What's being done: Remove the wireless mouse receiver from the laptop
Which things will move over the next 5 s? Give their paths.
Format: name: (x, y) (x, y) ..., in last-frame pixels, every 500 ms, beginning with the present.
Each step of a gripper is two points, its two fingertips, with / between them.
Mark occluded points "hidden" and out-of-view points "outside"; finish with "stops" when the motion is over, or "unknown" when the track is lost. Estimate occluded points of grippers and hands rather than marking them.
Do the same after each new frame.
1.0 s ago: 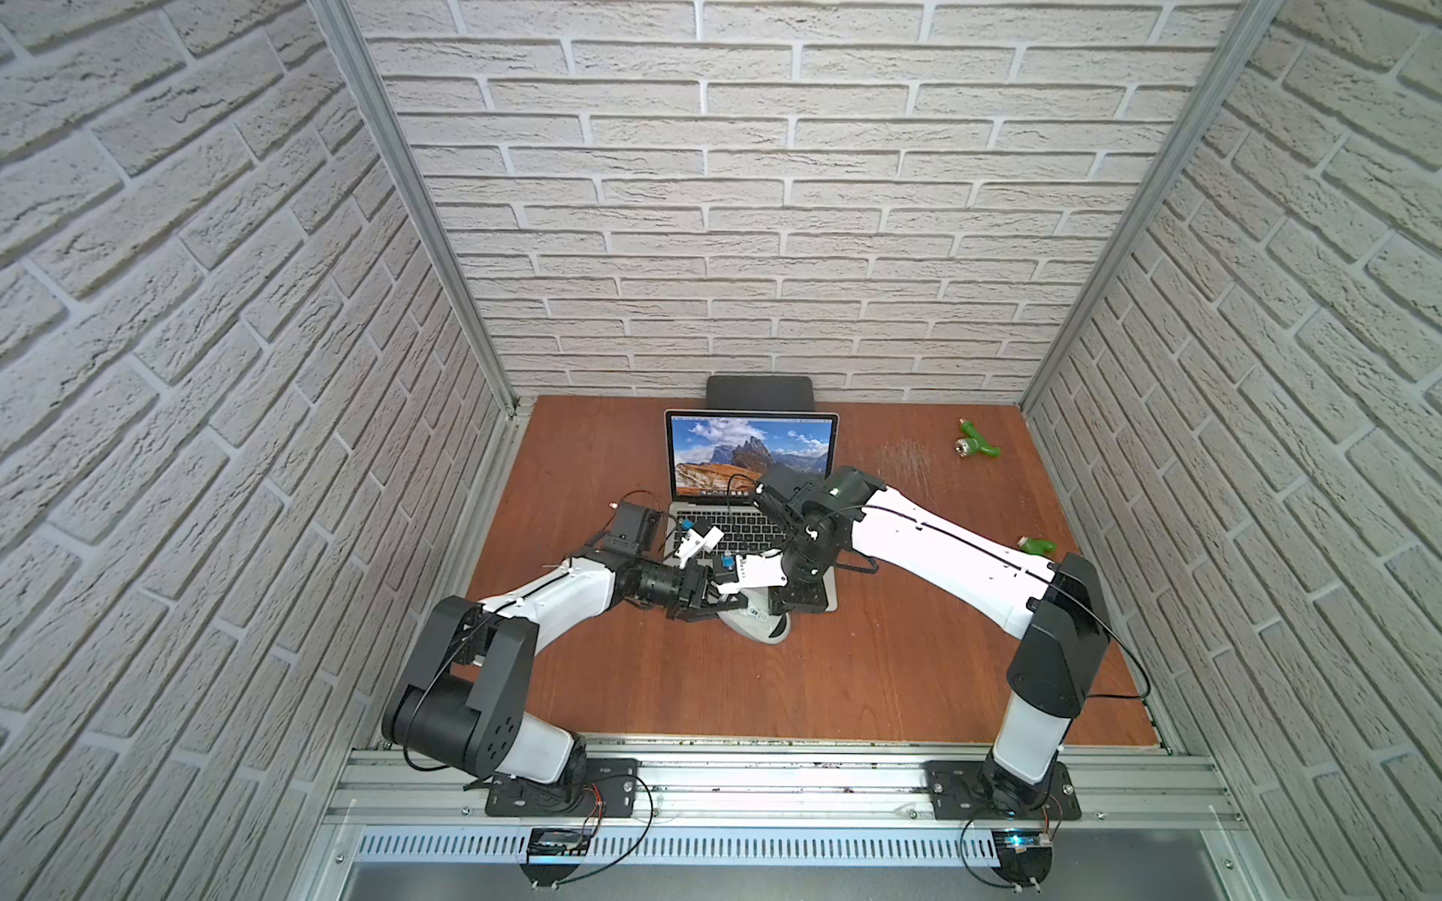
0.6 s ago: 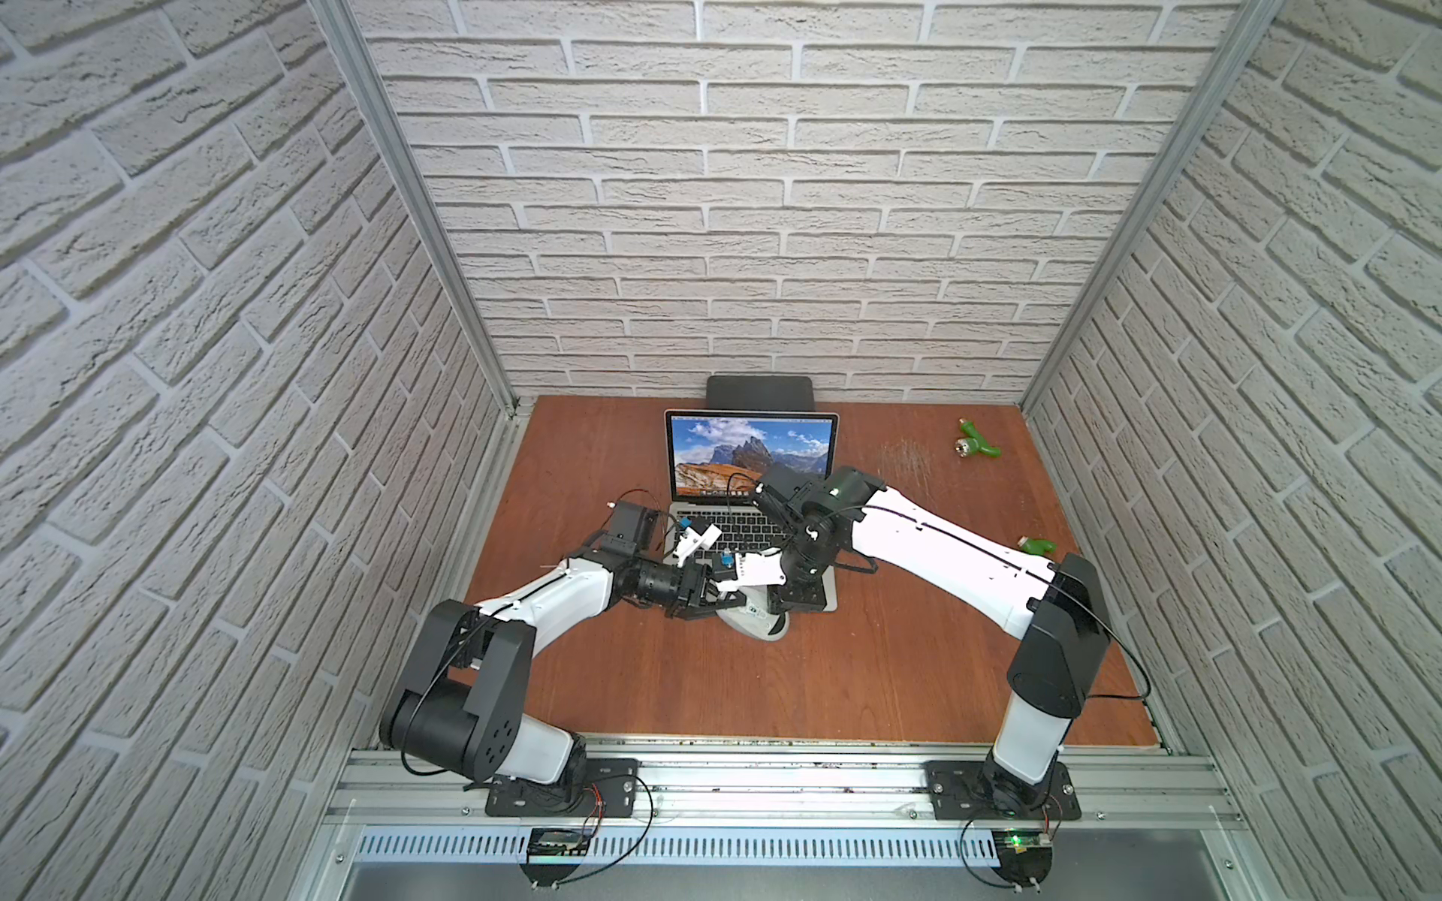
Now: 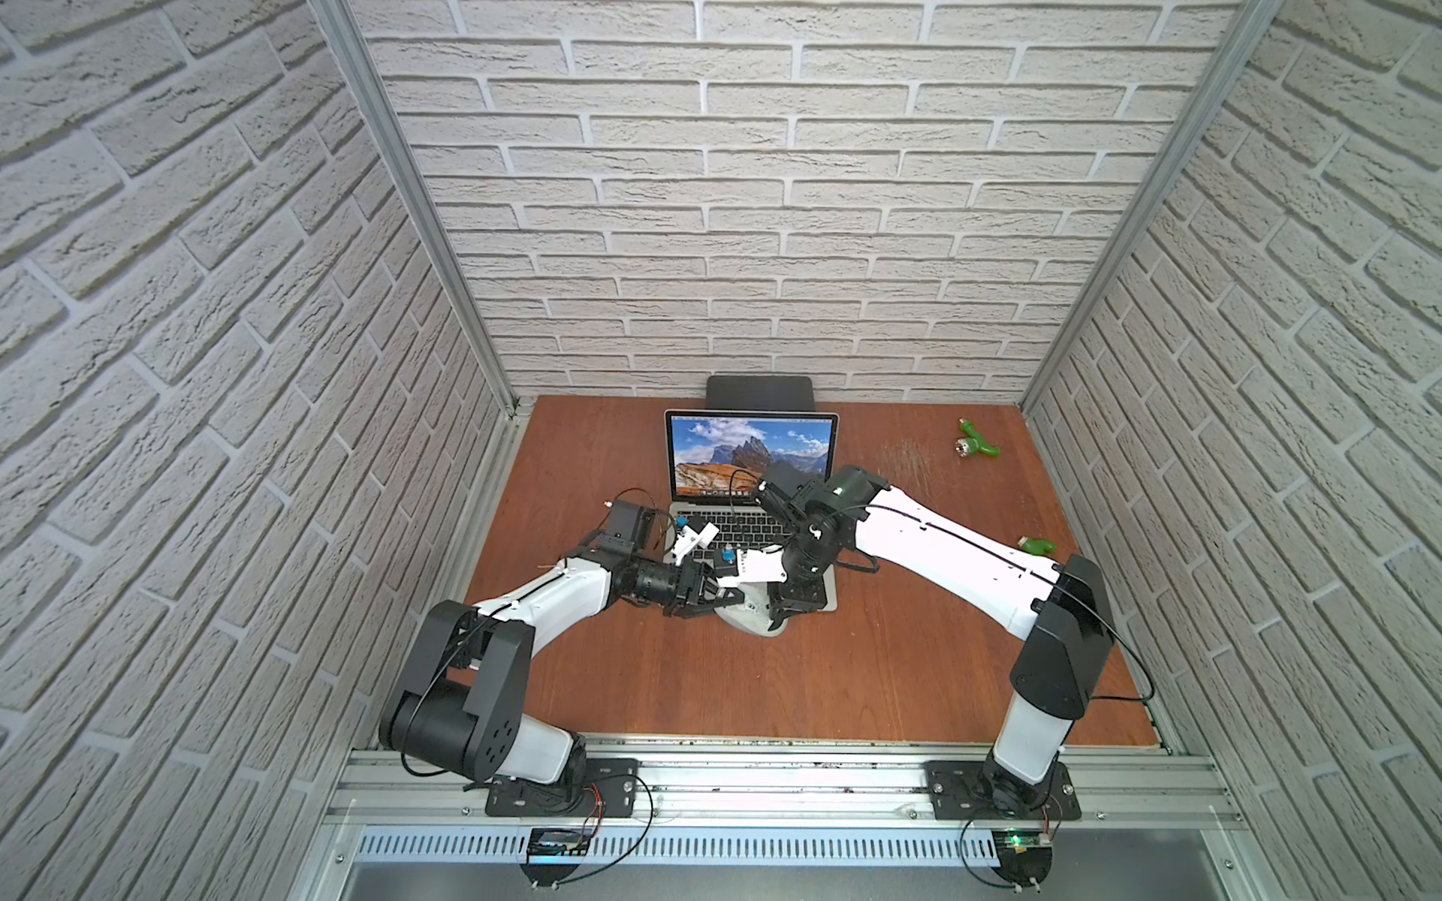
white wireless mouse: (750, 613) (753, 613) (754, 603) (751, 549) (763, 524) (765, 521) (766, 520) (769, 520) (783, 520) (822, 529) hidden
robot's left gripper: (736, 605)/(743, 600) (738, 604)/(743, 599) (735, 597)/(740, 592) (732, 546)/(738, 542) (748, 520)/(753, 519) (750, 517)/(755, 516) (749, 514)/(753, 514) (748, 513)/(753, 513) (738, 502)/(752, 503) (661, 480)/(692, 477) (605, 526)/(651, 519)
robot's right gripper: (776, 616)/(774, 593) (777, 605)/(776, 577) (778, 572)/(786, 541) (798, 520)/(812, 529) (773, 522)/(776, 528) (774, 511)/(774, 515) (776, 512)/(775, 517) (777, 513)/(776, 517) (790, 511)/(793, 510) (838, 534)/(853, 522) (857, 536)/(865, 517)

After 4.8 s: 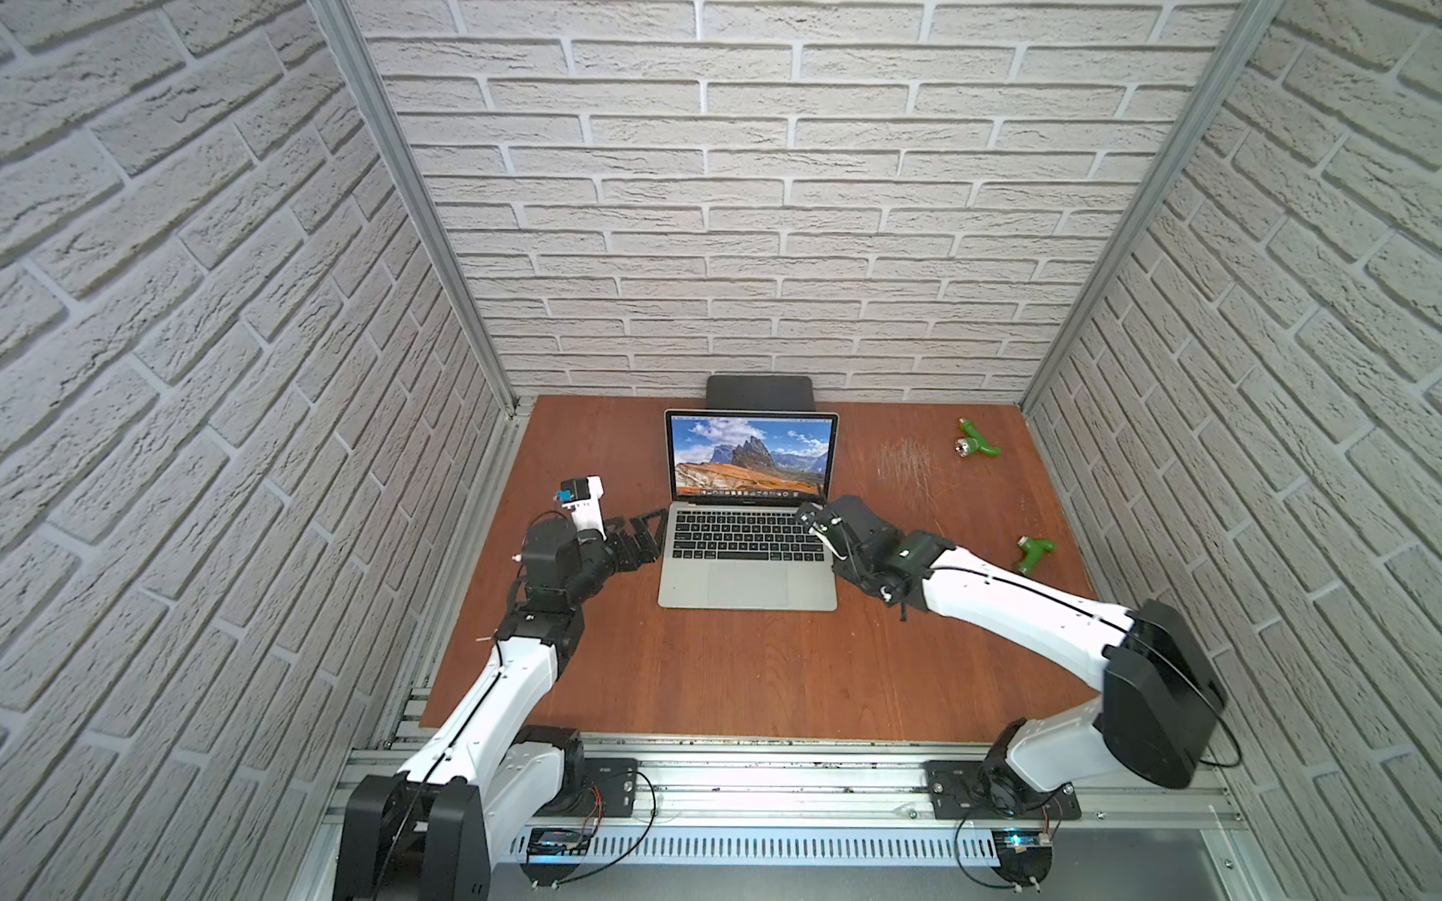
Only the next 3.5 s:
robot's left gripper: (623, 520)/(665, 513) (591, 535)/(640, 525) (581, 532)/(631, 522) (569, 536)/(622, 525) (567, 542)/(622, 531) (521, 547)/(580, 538) (540, 546)/(594, 542) (539, 525)/(594, 521)
robot's right gripper: (856, 544)/(868, 526) (856, 540)/(860, 522) (858, 549)/(864, 532) (857, 568)/(866, 540) (850, 587)/(869, 539) (908, 530)/(963, 515) (907, 536)/(959, 530) (915, 521)/(967, 519)

